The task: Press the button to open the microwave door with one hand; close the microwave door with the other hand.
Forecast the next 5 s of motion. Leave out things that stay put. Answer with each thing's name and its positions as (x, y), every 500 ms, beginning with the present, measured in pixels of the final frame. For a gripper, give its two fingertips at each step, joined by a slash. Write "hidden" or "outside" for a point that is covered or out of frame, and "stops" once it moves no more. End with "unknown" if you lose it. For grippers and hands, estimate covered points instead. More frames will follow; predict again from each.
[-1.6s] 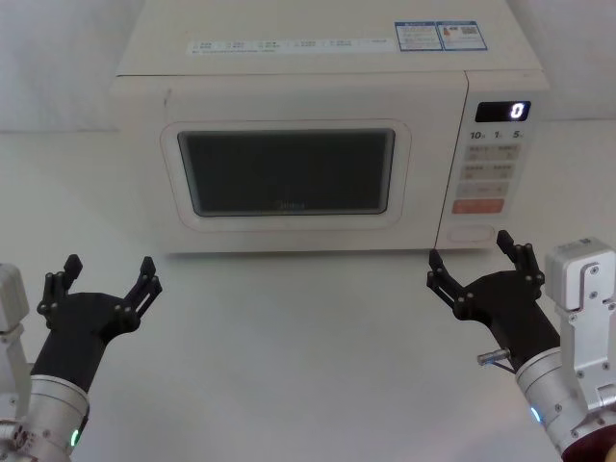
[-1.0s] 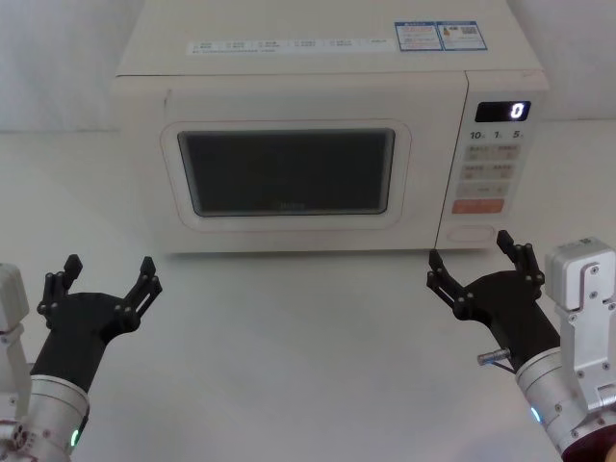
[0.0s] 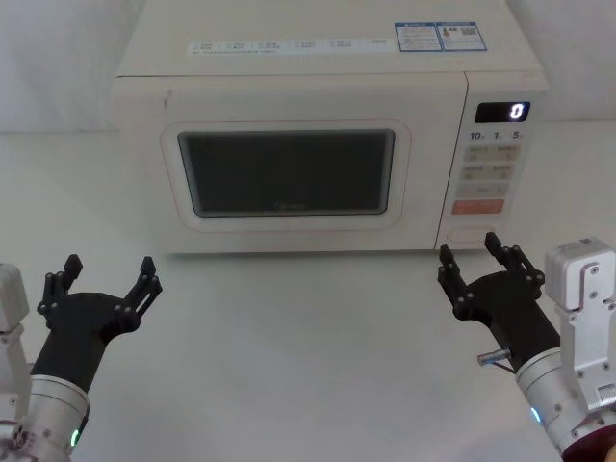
right gripper: (445, 249)/(491, 237) (454, 248)/(484, 240) (464, 248)/(478, 244) (474, 242)/(481, 241) (488, 239)/(496, 238) (492, 241)/(500, 240) (484, 240)/(492, 239) (478, 236)/(485, 235) stops

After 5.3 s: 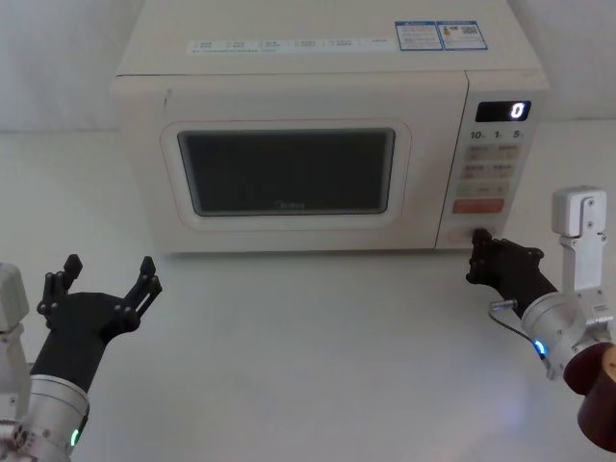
white microwave door: (292, 161) (292, 161) (271, 198) (251, 235) (224, 266) (169, 275) (158, 277) stops
right gripper: (476, 233)/(484, 232) (475, 232)/(482, 231) (473, 230)/(480, 229) (471, 229)/(479, 228) (471, 228)/(479, 227) (478, 230)/(486, 229) (476, 240)/(484, 239) (506, 245)/(514, 244) (558, 231)/(566, 230) (558, 215)/(566, 214) (552, 213)/(561, 212)

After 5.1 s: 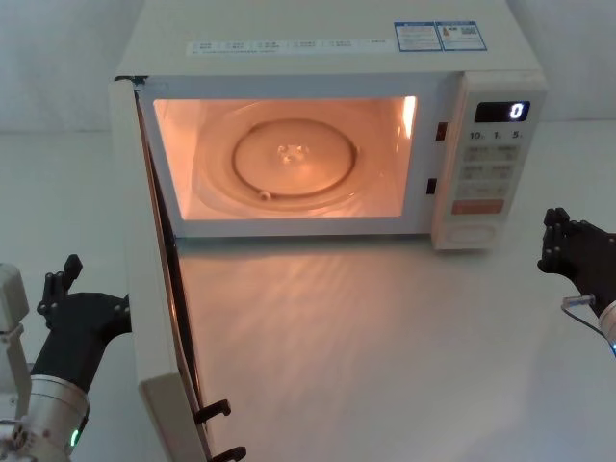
left gripper: (74, 259)/(147, 261) (74, 259)/(147, 261) (74, 259)/(147, 261) (74, 259)/(147, 261) (74, 259)/(147, 261) (74, 259)/(147, 261) (76, 259)/(146, 261) (85, 258)/(136, 260) (99, 260)/(121, 260) (105, 263)/(113, 263) (105, 263)/(113, 263)
right gripper: (551, 213)/(560, 212) (535, 213)/(572, 208) (523, 215)/(584, 206) stops

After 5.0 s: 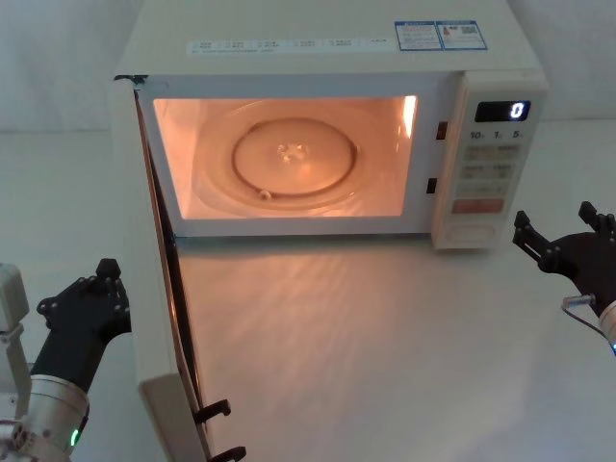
white microwave door: (158, 277) (158, 277) (158, 277) (158, 277) (158, 277) (158, 277) (224, 267) (268, 241) (286, 219) (293, 201) (294, 185)
left gripper: (105, 263)/(113, 263) (105, 263)/(113, 263) (97, 259)/(105, 260) (73, 254)/(82, 256) (71, 240)/(80, 244) (99, 218)/(108, 228) (185, 219)/(193, 230) (268, 212)/(276, 224) (325, 209)/(332, 219) (366, 181)/(372, 191) (377, 151)/(382, 159)

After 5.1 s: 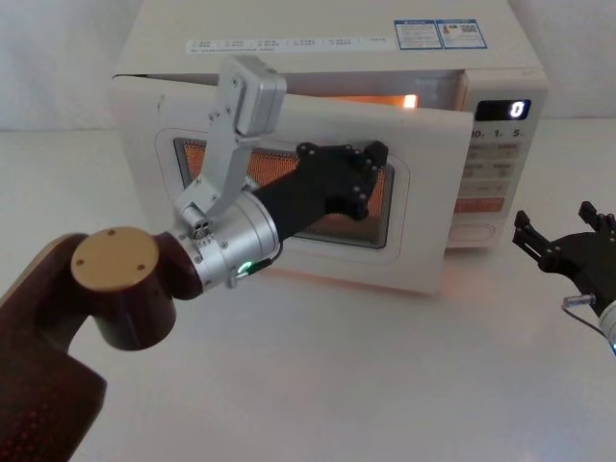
white microwave door: (295, 182) (293, 176) (292, 170) (291, 165) stops
left gripper: (377, 145)/(383, 153) (382, 133)/(388, 141) (386, 122)/(392, 128) (391, 110)/(397, 115) (397, 104)/(403, 111) (403, 140)/(409, 147) (368, 183)/(374, 191) (283, 201)/(290, 206) (185, 210)/(192, 212) (86, 218)/(93, 218) (91, 217)/(99, 217)

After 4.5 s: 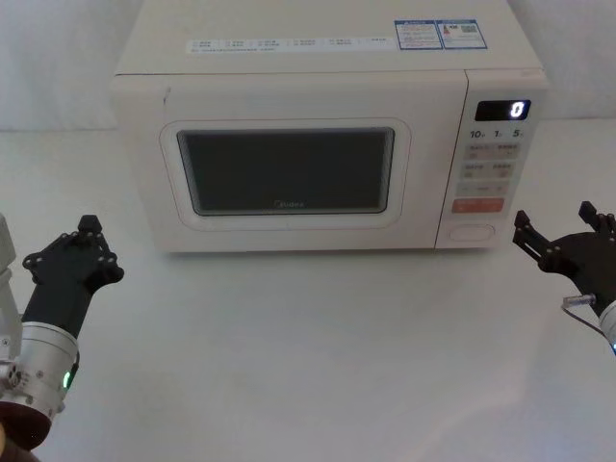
left gripper: (86, 218)/(93, 218) (91, 217)/(99, 217) (96, 216)/(104, 216) (95, 217)/(103, 217) (72, 229)/(80, 229) (66, 239)/(74, 239) (90, 235)/(98, 235) (90, 234)/(100, 234) (74, 231)/(117, 231) (62, 231)/(128, 230) (59, 232)/(131, 231)

